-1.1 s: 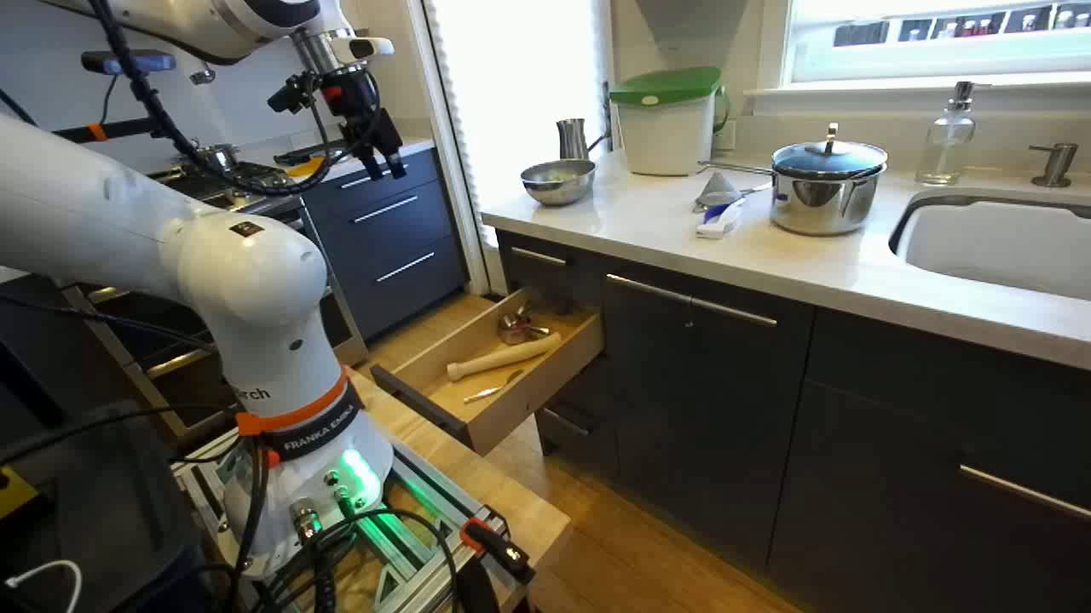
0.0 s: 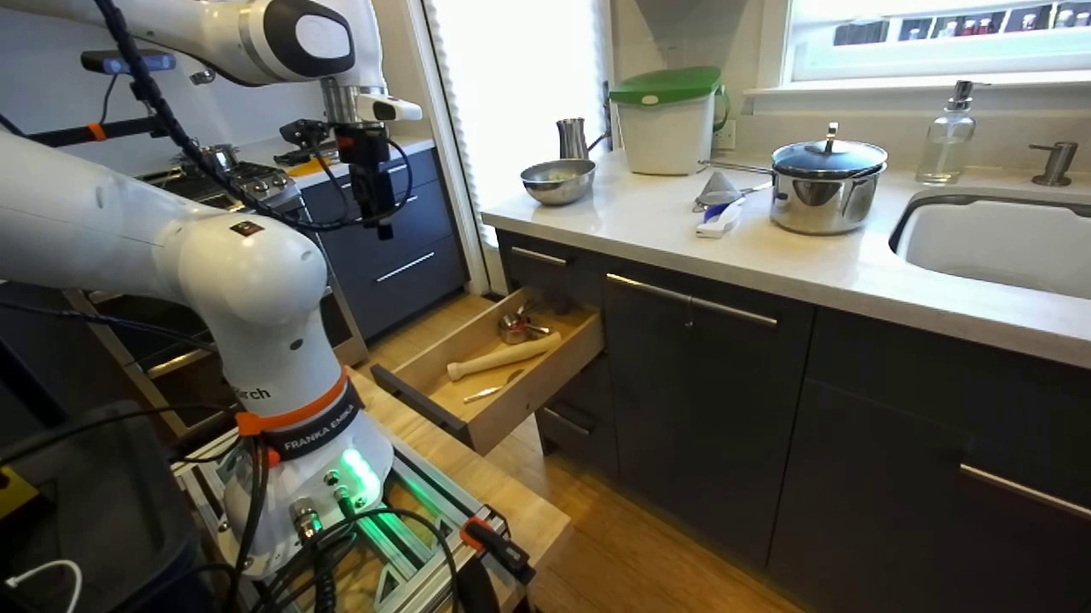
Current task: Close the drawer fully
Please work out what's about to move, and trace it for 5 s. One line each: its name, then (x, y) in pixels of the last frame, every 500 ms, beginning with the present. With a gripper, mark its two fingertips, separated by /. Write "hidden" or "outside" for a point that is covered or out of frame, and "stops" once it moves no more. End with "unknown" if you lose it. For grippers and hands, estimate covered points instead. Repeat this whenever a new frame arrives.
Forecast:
gripper: (390, 240)/(374, 230) (395, 241)/(381, 230) (442, 281)/(431, 254) (440, 337)/(429, 306) (442, 339)/(427, 310) (428, 367)/(401, 346) (432, 368)/(404, 349) (424, 388)/(393, 372) (425, 410)/(393, 394) stops

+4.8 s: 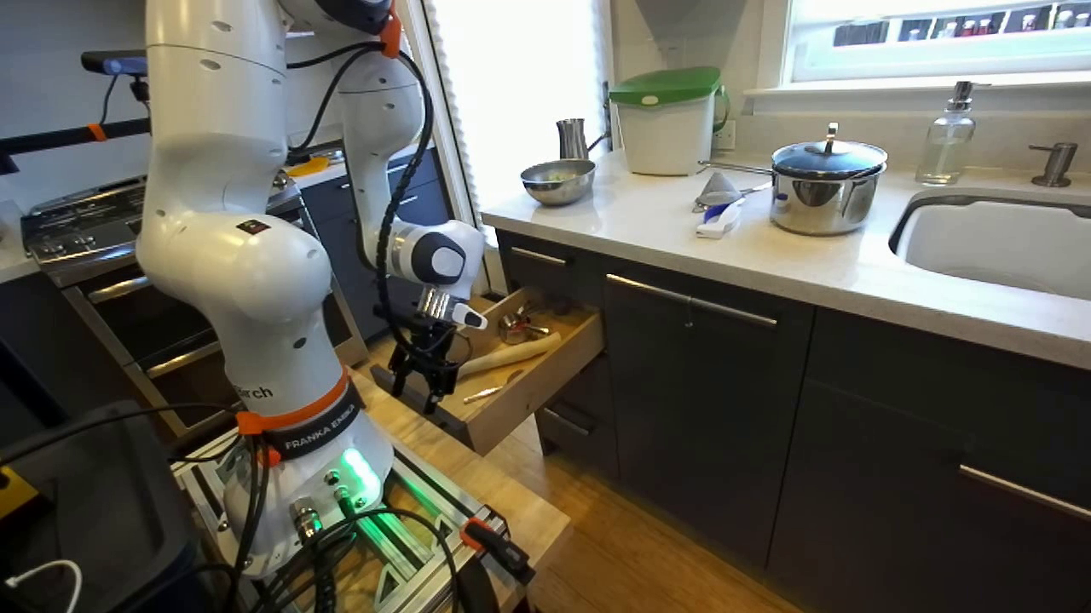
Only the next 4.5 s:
wooden drawer with dark front: (489, 370) (498, 366) (514, 356) (531, 345) (541, 338) (544, 337) (544, 337) (546, 335) (550, 331) (554, 327)
gripper: (428, 412)/(397, 397) (435, 413)/(408, 400) (472, 389)/(449, 378) (487, 359)/(466, 347) (472, 352)/(446, 340) (484, 337)/(456, 325) (500, 337)/(472, 324) (527, 333)/(500, 323) (546, 311)/(519, 302) (495, 346)/(467, 335)

